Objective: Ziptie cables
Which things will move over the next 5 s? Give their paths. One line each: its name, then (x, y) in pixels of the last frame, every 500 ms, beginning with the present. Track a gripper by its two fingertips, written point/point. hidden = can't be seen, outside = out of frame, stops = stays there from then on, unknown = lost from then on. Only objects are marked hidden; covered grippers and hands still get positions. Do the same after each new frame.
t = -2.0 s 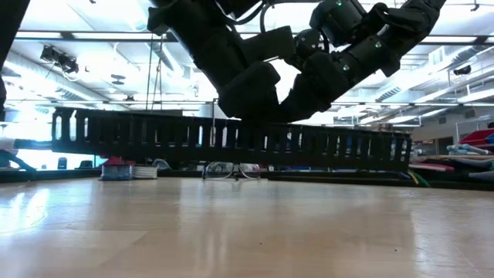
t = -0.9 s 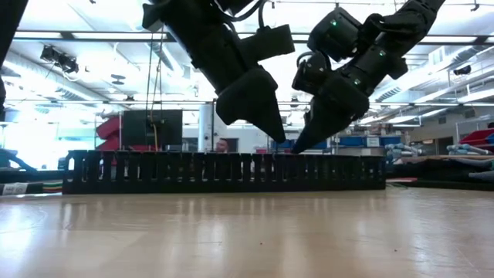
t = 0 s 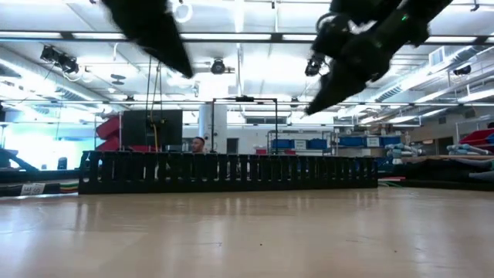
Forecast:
long black duct cover: (378, 181) (378, 181) (378, 181) (378, 181) (378, 181) (376, 178) (360, 145) (319, 61) (294, 65) (279, 69) (280, 76)
green fabric band: (452, 170) (452, 170) (452, 170) (452, 170) (452, 170) (452, 169) (451, 167) (435, 172) stops
robot's left gripper: (191, 76)/(192, 76) (192, 96)/(197, 94) (198, 103)/(206, 102) (201, 110)/(209, 110) (201, 115)/(208, 113) (201, 116)/(208, 115) (198, 102)/(207, 98) (226, 8)/outside (229, 5)/outside (212, 4)/outside (226, 7)/outside
robot's right gripper: (306, 109)/(302, 112) (349, 125)/(348, 125) (350, 180)/(353, 178) (334, 170)/(337, 169) (328, 172)/(333, 173) (330, 186)/(331, 186) (318, 130)/(318, 130) (304, 18)/(304, 18) (284, 50)/(284, 50) stops

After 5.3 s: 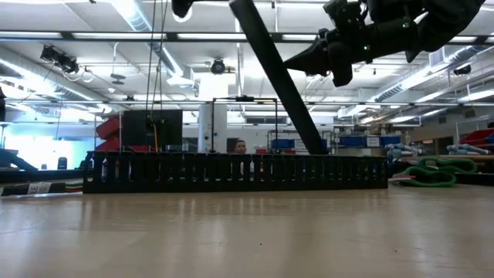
long black duct cover: (280, 80) (281, 87) (281, 93) (281, 92) (279, 94) (269, 88) (269, 90) (279, 100) (268, 94) (283, 94) (296, 94)
robot's left gripper: outside (230, 24)/(235, 12) (221, 36)/(228, 24) (227, 46)/(233, 36) (233, 51)/(233, 51) (224, 55)/(224, 55) (243, 51)/(243, 51) (256, 59)/(256, 59) (218, 81)/(218, 81) (228, 73)/(228, 73) (240, 63)/(240, 63)
robot's right gripper: (283, 62)/(283, 62) (277, 76)/(277, 76) (278, 73)/(278, 73) (277, 72)/(277, 72) (276, 71)/(276, 69) (286, 57)/(278, 63) (304, 35)/(289, 53) (302, 54)/(293, 68) (314, 65)/(307, 81) (304, 85)/(296, 101) (301, 75)/(288, 95)

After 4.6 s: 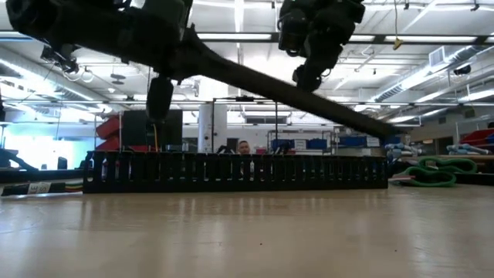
long black duct cover: (287, 95) (298, 93) (304, 93) (306, 93) (309, 93) (317, 99) (331, 108) (335, 120) (342, 137) (346, 144) (347, 148)
robot's left gripper: (231, 69)/(231, 69) (242, 61)/(242, 61) (242, 61)/(242, 61) (242, 61)/(242, 61) (242, 61)/(242, 62) (237, 60)/(236, 69) (215, 65)/(214, 77) (197, 20)/(198, 16) (228, 53)/(228, 46) (249, 83)/(247, 75) (249, 102)/(248, 95)
robot's right gripper: (303, 84)/(295, 101) (301, 84)/(288, 102) (299, 83)/(285, 101) (297, 85)/(283, 101) (296, 87)/(285, 99) (295, 88)/(286, 100) (306, 101)/(298, 109) (319, 110)/(307, 119) (328, 147)/(313, 150) (332, 147)/(317, 151) (335, 153)/(319, 156)

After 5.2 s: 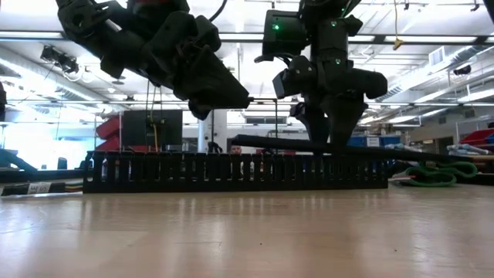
robot's left gripper: (249, 103)/(248, 96) (252, 116)/(251, 110) (252, 130)/(252, 126) (254, 134)/(255, 130) (252, 138)/(253, 134) (249, 144)/(250, 141) stops

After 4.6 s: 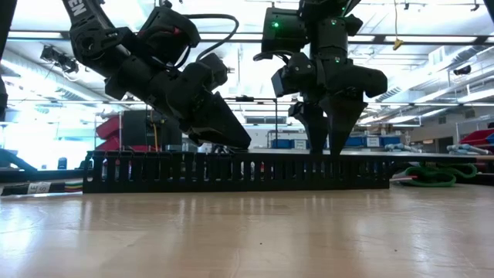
black slotted cable duct: (235, 172) (231, 172) (230, 172) (228, 172) stops
long black duct cover: (353, 156) (351, 155) (350, 155) (347, 155) (341, 156) (339, 156) stops
multicolored cable bundle: (211, 184) (207, 184) stops
robot's right gripper: (332, 155)/(315, 157) (330, 155)/(313, 157) (326, 155)/(308, 157) (321, 155)/(304, 156) (314, 155)/(295, 154) (303, 153)/(287, 152) (295, 152)/(281, 149) (318, 142)/(302, 141) (324, 154)/(306, 147) (328, 153)/(310, 148) (323, 154)/(307, 152)

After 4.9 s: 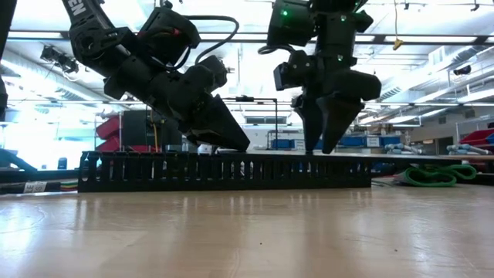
long black duct cover: (337, 157) (334, 159) (331, 160) (329, 162) (329, 162) (325, 163) (316, 163) (316, 163) (315, 163) (310, 161) (307, 148)
robot's right gripper: (325, 152)/(309, 151) (323, 164)/(308, 159) (324, 164)/(309, 158) (319, 157)/(309, 154) (321, 157)/(312, 155) (315, 154)/(315, 154) (306, 127)/(306, 127) (357, 139)/(353, 138) (375, 163)/(358, 156) (359, 168)/(348, 159) (360, 139)/(359, 139)

